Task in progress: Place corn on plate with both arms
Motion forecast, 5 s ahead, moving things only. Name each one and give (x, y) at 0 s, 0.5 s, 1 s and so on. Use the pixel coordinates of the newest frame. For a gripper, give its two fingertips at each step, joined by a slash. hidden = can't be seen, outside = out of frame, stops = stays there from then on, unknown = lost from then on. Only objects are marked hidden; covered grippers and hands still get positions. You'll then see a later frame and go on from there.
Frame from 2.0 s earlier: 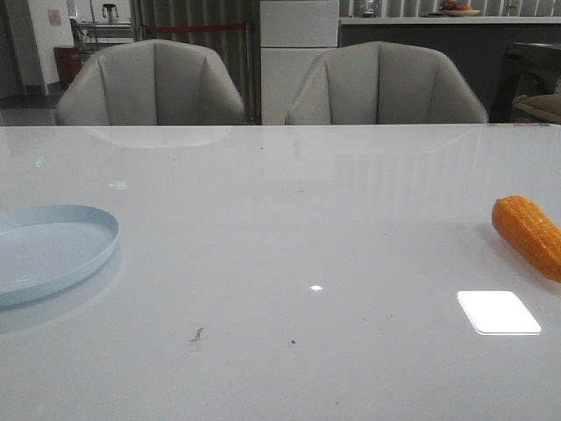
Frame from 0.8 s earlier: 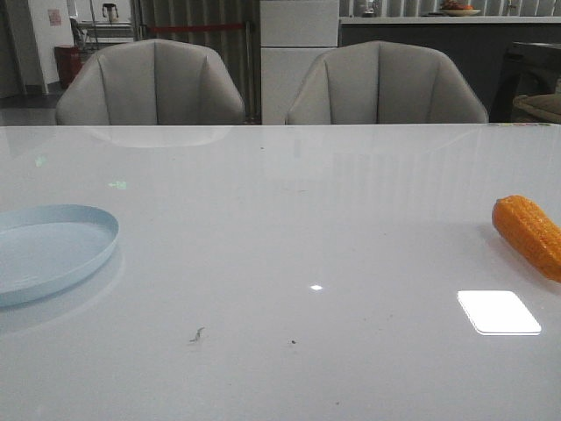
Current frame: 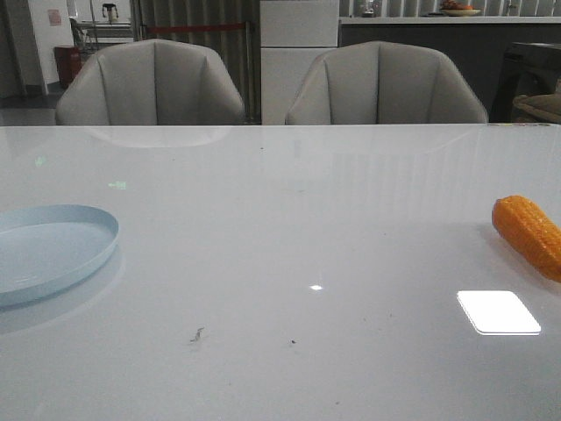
light blue plate: (16, 254) (16, 254) (16, 254) (16, 254) (16, 254) (12, 253) (38, 246) (190, 191) (275, 216) (288, 257) (287, 264)
robot's left gripper: outside outside outside outside outside outside outside (113, 170)/(122, 166) (216, 216)/(226, 213) (197, 253)/(233, 246) (186, 168)/(225, 160)

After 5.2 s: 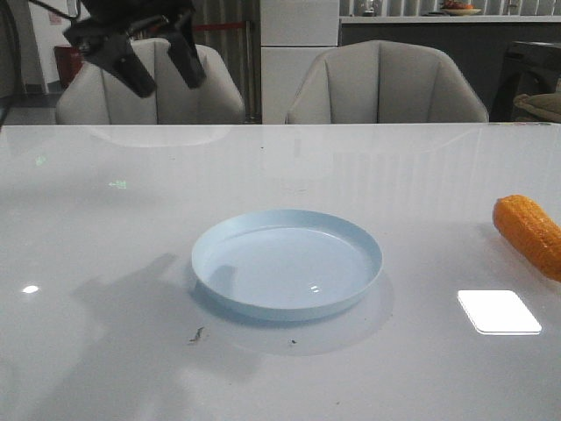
orange corn cob: (536, 239) (536, 239) (536, 239) (536, 239) (536, 239) (536, 239) (537, 239) (540, 239) (490, 219) (377, 176) (305, 173)
robot's left gripper: (160, 102)/(198, 95) outside outside/(3, 17) outside outside outside outside outside outside outside outside
robot's right gripper: outside outside outside outside outside (503, 176)/outside (504, 224)/outside (509, 250)/outside (500, 234)/(549, 237) (354, 123)/(393, 129) (255, 190)/(296, 192)

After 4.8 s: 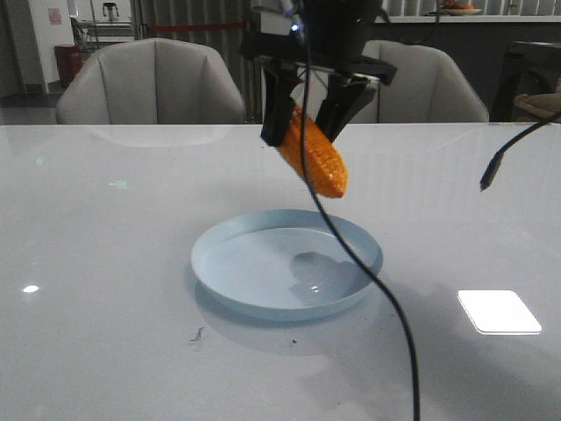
orange corn cob: (310, 151) (297, 204) (280, 251) (285, 249) (289, 248) (291, 248) stops
robot's right gripper: (271, 153)/(312, 157) (255, 208)/(298, 210) (240, 195)/(289, 199) outside outside outside outside outside outside outside outside

